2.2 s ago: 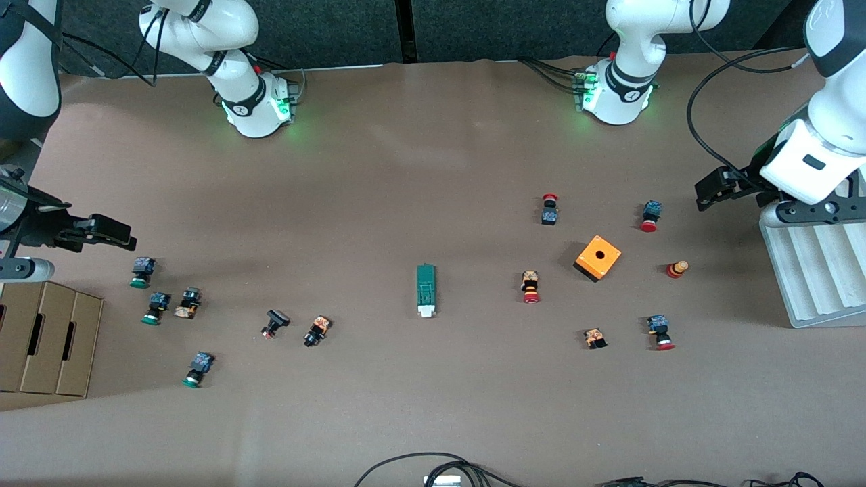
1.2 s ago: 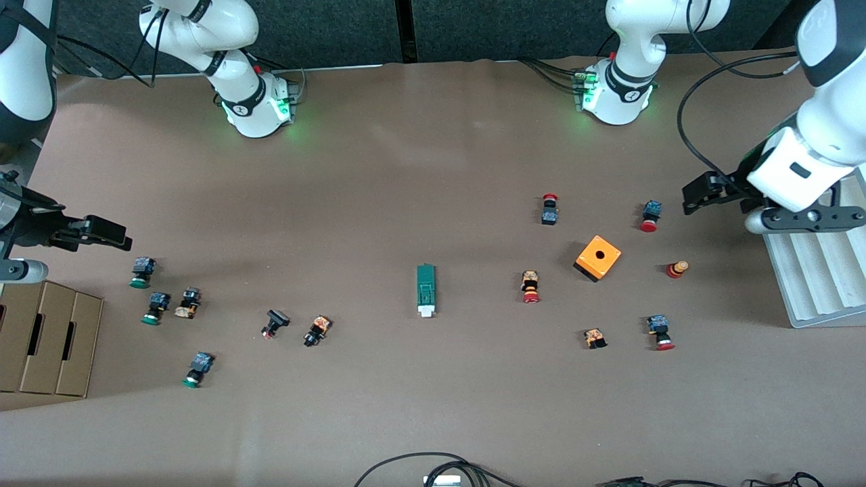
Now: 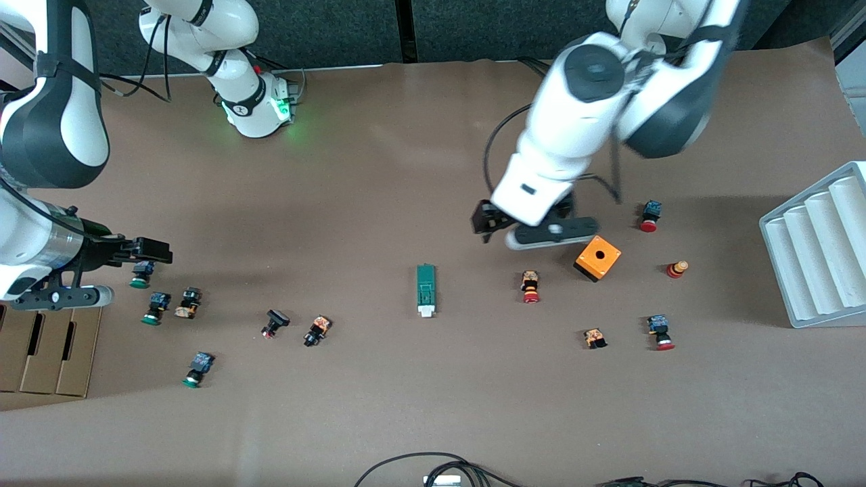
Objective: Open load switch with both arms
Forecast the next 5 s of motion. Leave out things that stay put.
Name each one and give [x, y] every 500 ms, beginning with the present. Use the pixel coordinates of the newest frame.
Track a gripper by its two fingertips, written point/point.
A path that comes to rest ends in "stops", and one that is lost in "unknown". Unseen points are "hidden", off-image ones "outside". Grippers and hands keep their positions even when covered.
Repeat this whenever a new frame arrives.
robot's left gripper: [487, 239]/[534, 233] [435, 253]/[479, 248] [413, 260]/[454, 254] [406, 275]/[442, 270] [409, 285]/[441, 283] [405, 282]/[435, 281] [410, 278]/[438, 277] stops
robot's right gripper: [122, 262]/[168, 259] [124, 265]/[170, 262] [130, 273]/[174, 264] [139, 282]/[180, 261] [125, 294]/[160, 262] [132, 300]/[160, 264] [166, 308]/[190, 269] [219, 324]/[241, 282] [249, 333]/[270, 290] [283, 342]/[300, 300] [315, 348]/[331, 307]

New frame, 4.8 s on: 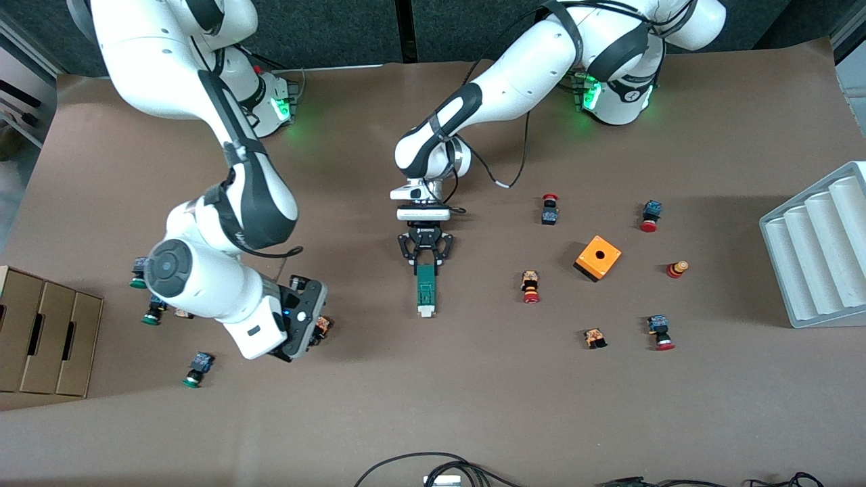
robot's right gripper: [304, 347]/[320, 305] [329, 350]/[343, 309] [371, 345]/[379, 306] [396, 341]/[401, 304] [409, 338]/[412, 310] [415, 337]/[416, 314] stops

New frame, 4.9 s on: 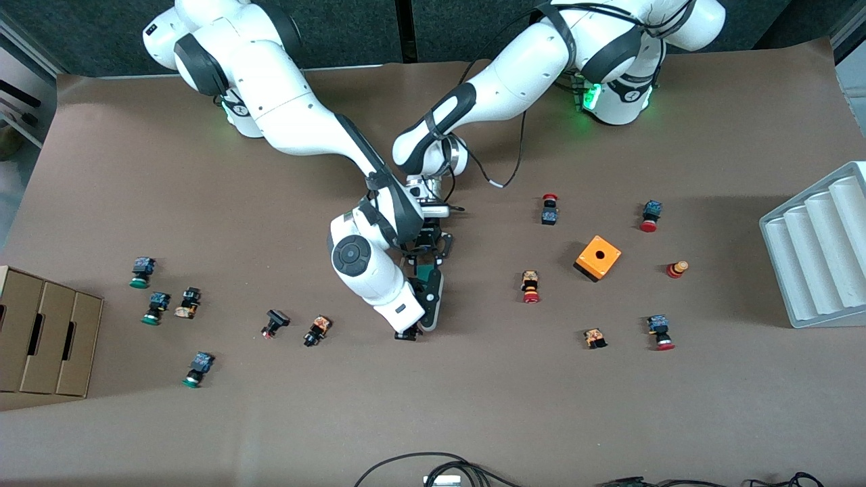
robot's right gripper: [418, 333]/[422, 311] [419, 329]/[423, 309] [421, 325]/[424, 308] [425, 320]/[428, 306] [425, 319]/[427, 308] [425, 319]/[427, 309] [425, 319]/[427, 309] [425, 319]/[427, 309] [425, 318]/[427, 308] stops

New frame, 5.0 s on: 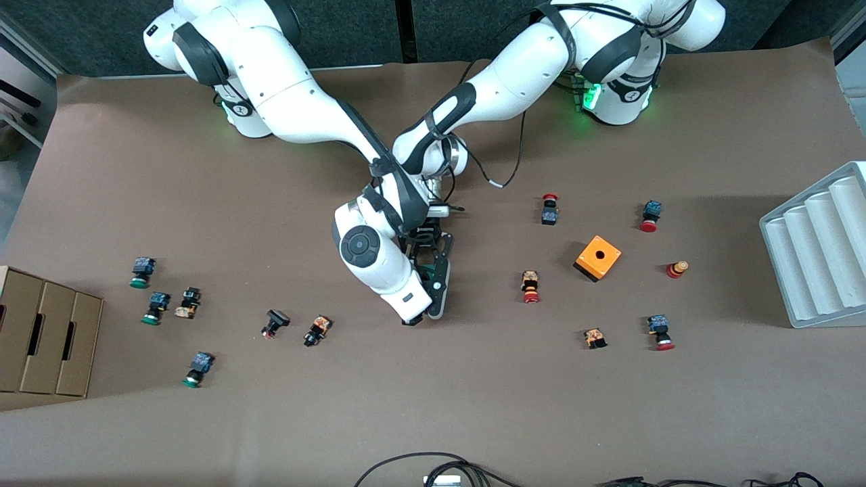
robot's right gripper: [424, 312]/[426, 302] [422, 306]/[424, 296] [422, 299]/[423, 289] [422, 296]/[423, 286] [422, 294]/[424, 284] [423, 292]/[425, 282] [423, 291]/[425, 281] [424, 288]/[427, 277] stops

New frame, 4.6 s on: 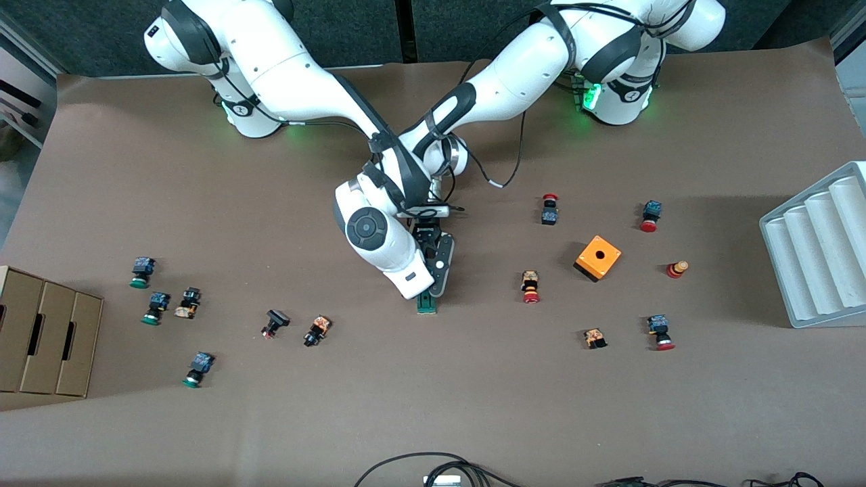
robot's right gripper: [423, 283]/[426, 272] [423, 281]/[426, 271] [423, 281]/[426, 271] [423, 280]/[425, 270] [422, 279]/[424, 269] [423, 278]/[425, 268] [424, 278]/[426, 268] [424, 281]/[428, 267] [420, 293]/[430, 257] [414, 283]/[428, 245] [378, 266]/[396, 225]

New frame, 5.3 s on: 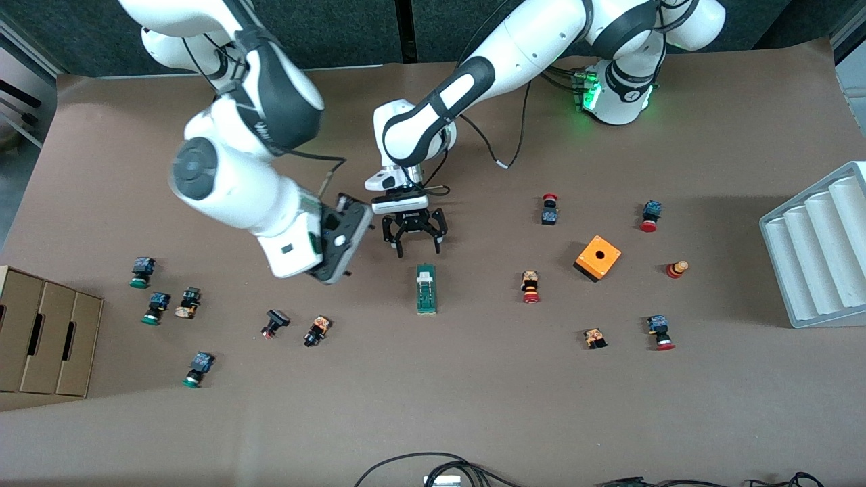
robot's left gripper: [403, 259]/[437, 254] [416, 250]/[445, 249] [429, 233]/[456, 241] [455, 240]/[492, 255] [510, 240]/[555, 251] [610, 237]/[663, 239] [698, 227]/[752, 221] [706, 211]/[759, 207] [706, 204]/[759, 199] [698, 202]/[750, 195] [697, 202]/[749, 195]
robot's right gripper: [348, 271]/[370, 229] [281, 294]/[310, 255] [235, 291]/[265, 254] [175, 285]/[208, 253] [118, 279]/[163, 256] [117, 269]/[165, 266] [118, 269]/[165, 264] [88, 267]/[136, 263] [82, 263]/[131, 258] [76, 265]/[124, 262] [78, 269]/[125, 266]

